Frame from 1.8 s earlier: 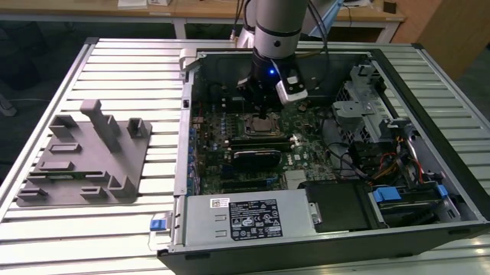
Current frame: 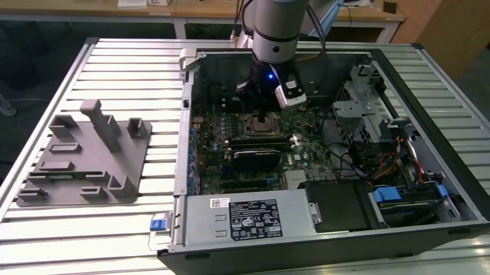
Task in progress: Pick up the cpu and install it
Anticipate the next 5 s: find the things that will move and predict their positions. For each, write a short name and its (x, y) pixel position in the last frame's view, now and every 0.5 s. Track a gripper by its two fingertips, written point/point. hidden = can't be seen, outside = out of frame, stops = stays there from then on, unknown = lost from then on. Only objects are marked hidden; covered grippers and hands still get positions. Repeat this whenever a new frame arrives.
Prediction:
gripper: (261, 120)/(260, 120) (257, 120)/(257, 120) (256, 121)/(255, 121) (255, 121)/(255, 121) (255, 122)/(255, 122) (254, 123)/(254, 122) (254, 123)/(253, 123) (252, 123)/(252, 123) stops

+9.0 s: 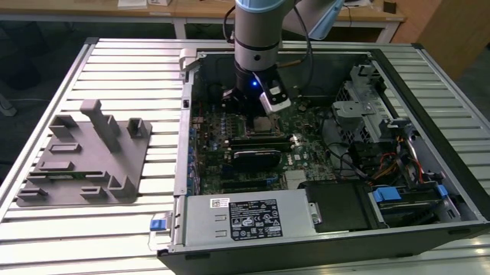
gripper: (250, 124)/(249, 124) (250, 122)/(250, 122) (250, 119)/(250, 119) (251, 116)/(250, 116) (251, 115)/(251, 115) (251, 115)/(251, 115) (253, 115)/(253, 115) (257, 115)/(257, 115) (262, 114)/(262, 114) stops

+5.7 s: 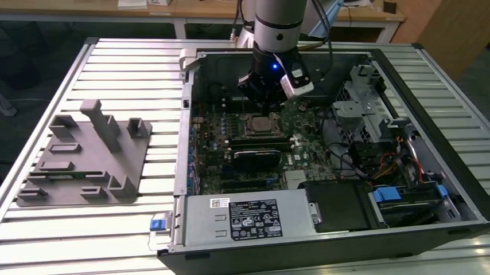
gripper: (264, 113)/(264, 113) (264, 113)/(263, 113) (261, 113)/(261, 113) (258, 113)/(257, 113) (254, 113)/(254, 113) (250, 113)/(250, 113) (246, 114)/(246, 114) (242, 114)/(241, 114) (238, 113)/(238, 113) (238, 111)/(237, 111) (237, 108)/(237, 108)

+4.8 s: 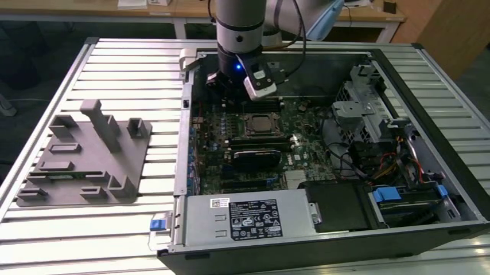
metal CPU socket lever: (238, 106) (239, 106) (240, 105) (240, 105) (242, 104) (243, 103) (250, 105) (257, 108) stops
gripper: (237, 109)/(237, 109) (237, 106)/(237, 106) (237, 104)/(237, 104) (237, 102)/(237, 102) (237, 100)/(237, 100) (237, 100)/(237, 100) (242, 100)/(242, 100) (247, 100)/(246, 100) stops

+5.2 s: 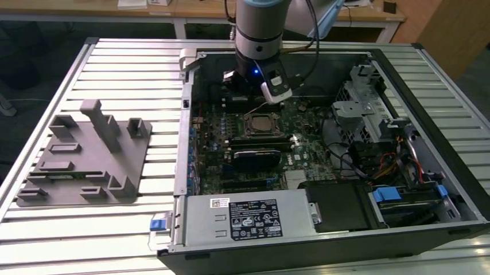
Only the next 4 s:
gripper: (251, 103)/(251, 103) (255, 104)/(254, 104) (256, 105)/(255, 105) (256, 106)/(256, 106) (257, 107)/(257, 107) stops

